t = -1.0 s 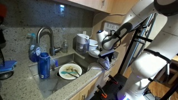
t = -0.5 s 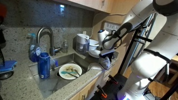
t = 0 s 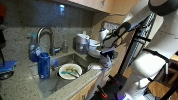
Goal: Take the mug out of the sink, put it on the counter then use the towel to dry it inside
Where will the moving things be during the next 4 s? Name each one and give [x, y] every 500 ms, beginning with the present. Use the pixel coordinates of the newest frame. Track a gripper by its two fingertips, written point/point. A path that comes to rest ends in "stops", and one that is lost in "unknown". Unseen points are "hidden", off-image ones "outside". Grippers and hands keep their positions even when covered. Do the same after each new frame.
grey towel: [101, 63] [101, 62] [101, 61] [100, 58] [98, 55] [99, 56] [98, 58] [96, 60] [96, 60]
gripper: [106, 57]/[106, 57] [105, 56]/[105, 56] [104, 50]/[103, 50] [102, 43]/[102, 43] [104, 39]/[104, 39] [109, 43]/[108, 43] [110, 46]/[107, 48] [110, 46]/[104, 48] [106, 44]/[100, 46]

